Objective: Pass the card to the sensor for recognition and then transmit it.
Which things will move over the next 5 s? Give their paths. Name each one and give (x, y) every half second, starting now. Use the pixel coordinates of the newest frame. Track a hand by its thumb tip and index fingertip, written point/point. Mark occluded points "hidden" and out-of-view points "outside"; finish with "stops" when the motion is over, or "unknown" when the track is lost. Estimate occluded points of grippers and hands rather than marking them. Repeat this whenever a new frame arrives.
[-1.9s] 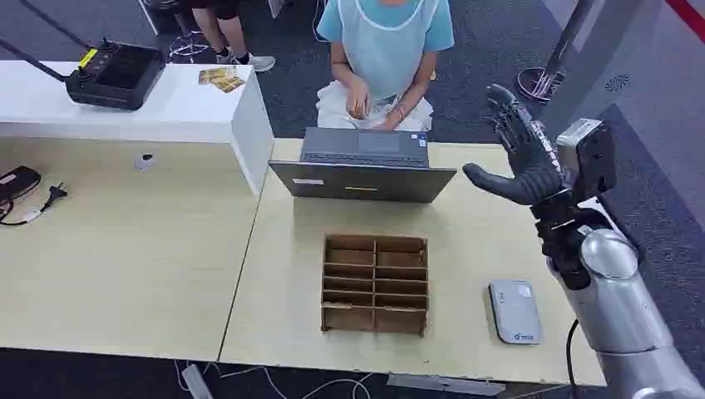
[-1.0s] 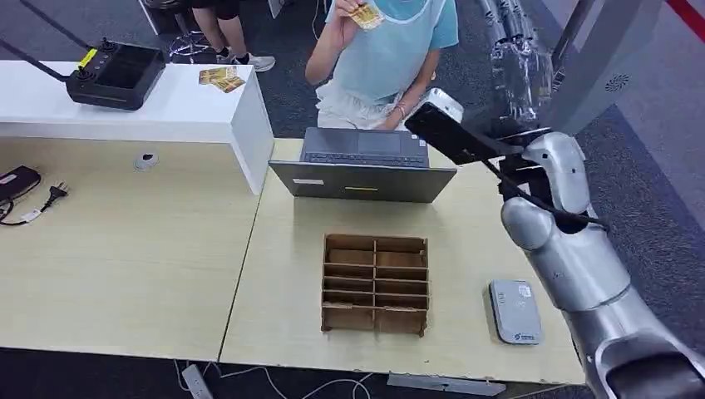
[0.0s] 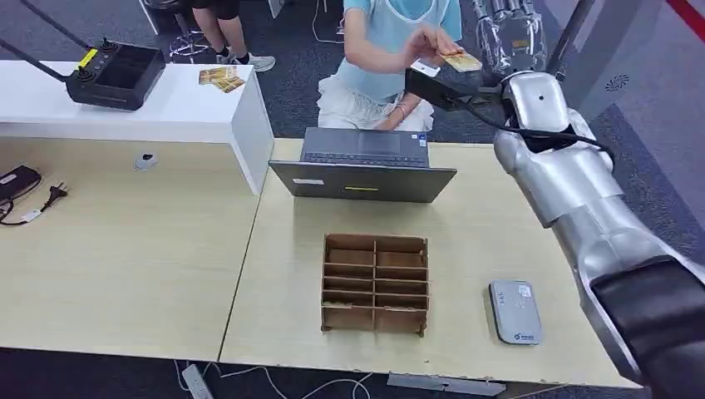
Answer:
gold card: (460, 62) (471, 49) (484, 43) (516, 43) (565, 40) (668, 34) hidden (703, 152) (703, 178) (687, 201) (662, 227)
robot hand: (468, 75)/(478, 4) (470, 65)/(481, 21) (480, 60)/(492, 31) (516, 56)/(531, 31) (572, 47)/(595, 33) (677, 38)/(685, 26) outside outside outside (695, 211)/(703, 201) (675, 227)/(686, 213)
human hand on the left: (444, 58)/(458, 52) (456, 54)/(466, 42) (434, 31)/(442, 22) (393, 2)/(401, 0) (398, 6)/(406, 1) (387, 96)/(390, 102) (373, 122)/(373, 130) stops

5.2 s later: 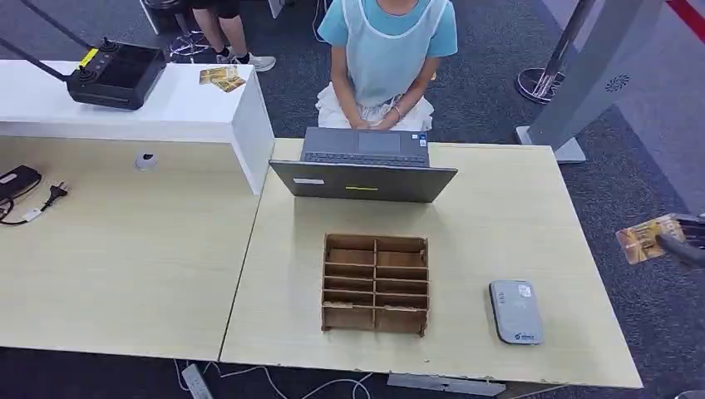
gold card: (650, 238) (628, 251) (610, 260) (593, 269) (575, 278) (565, 285) (564, 290) (558, 296) (550, 298) (535, 305) (522, 303)
robot hand: (661, 238)/(674, 220) (638, 252)/(650, 234) (619, 261)/(631, 243) (601, 270)/(612, 253) (583, 278)/(593, 263) (573, 287)/(584, 271) (572, 290)/(582, 273) (565, 296)/(575, 279) (558, 298)/(566, 282) (543, 305)/(551, 288) (530, 304)/(538, 287)

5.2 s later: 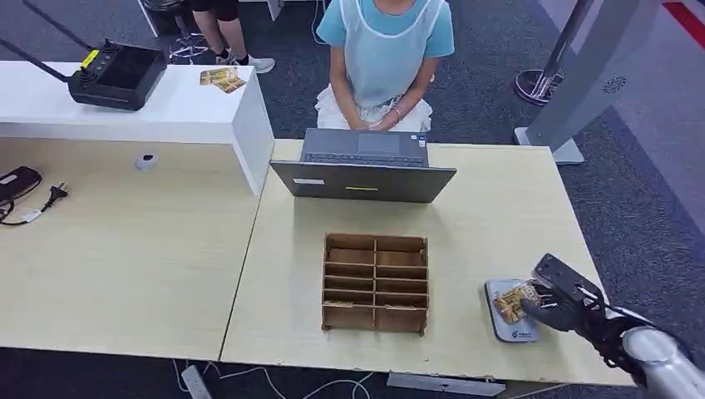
gold card: (517, 302) (513, 297) (509, 292) (542, 235) (557, 173) (527, 80) (511, 50) (495, 20) (484, 34) (479, 44) (477, 50)
robot hand: (524, 303)/(533, 287) (520, 298)/(529, 283) (515, 293)/(524, 279) (550, 235)/(562, 220) (566, 174)/(579, 157) (539, 82)/(559, 60) (519, 58)/(533, 35) (500, 33)/(507, 10) (485, 48)/(494, 21) (479, 58)/(489, 26) (475, 70)/(499, 7)
human hand on the right: (373, 126)/(373, 132) (373, 126)/(373, 133) (373, 127)/(373, 133) (373, 126)/(373, 132) (373, 126)/(373, 132) (374, 125)/(374, 131) (411, 93)/(420, 102) (447, 61)/(465, 72) (462, 52)/(474, 62) stops

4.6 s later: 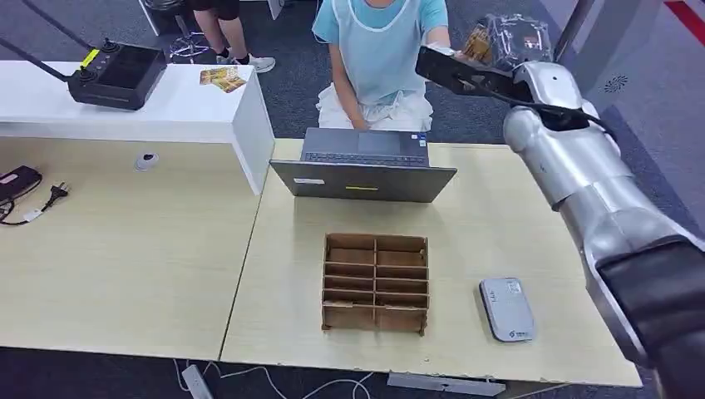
gold card: (478, 45) (477, 51) (427, 56) (391, 96) (377, 125) stops
robot hand: (478, 60)/(488, 26) (474, 73)/(501, 2) (493, 84)/(522, 7) (496, 83)/(527, 34) (516, 98)/(526, 63) (572, 170)/(556, 119) (622, 255)/(597, 188) (594, 282)/(605, 208) (554, 300)/(615, 222) (535, 309)/(612, 237) (531, 313)/(590, 244)
human hand on the right: (464, 54)/(474, 62) (464, 57)/(473, 63) (428, 57)/(420, 64) (396, 94)/(384, 100) (382, 122)/(375, 128) stops

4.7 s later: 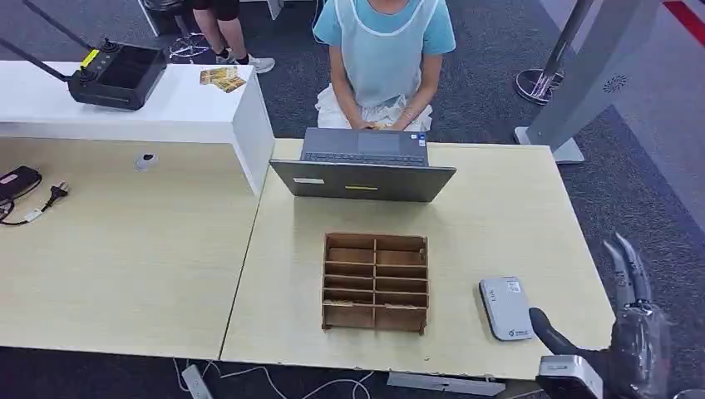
robot hand: (534, 312)/(608, 244) (529, 314)/(577, 244) (521, 310)/(540, 249) (496, 296)/(491, 261) (472, 298)/(464, 267) (456, 304)/(445, 273) (447, 316)/(435, 278) (433, 321)/(422, 289) (422, 327)/(408, 292) (412, 327)/(397, 293) (405, 323)/(392, 291)

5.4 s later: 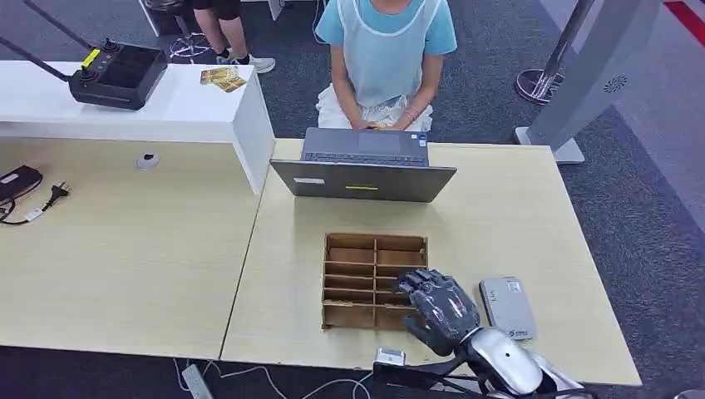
gold card: (400, 308) (400, 308) (401, 308) (399, 306) (401, 300) (413, 283) (425, 267) (441, 234) (474, 139) (497, 77) (502, 66)
robot hand: (408, 321)/(394, 289) (411, 320)/(398, 291) (412, 317)/(405, 301) (408, 310)/(403, 298) (411, 305)/(405, 293) (427, 291)/(420, 276) (443, 277)/(435, 259) (462, 246)/(454, 226) (492, 147)/(490, 127) (512, 79)/(515, 59) (515, 60)/(523, 36)
human hand on the right: (381, 126)/(377, 131) (381, 126)/(377, 131) (381, 126)/(377, 131) (381, 126)/(377, 131) (381, 126)/(377, 131) (381, 126)/(377, 131) (381, 126)/(377, 131) (381, 125)/(377, 130) (382, 120)/(377, 126) (401, 106)/(400, 113) (449, 80)/(454, 85)

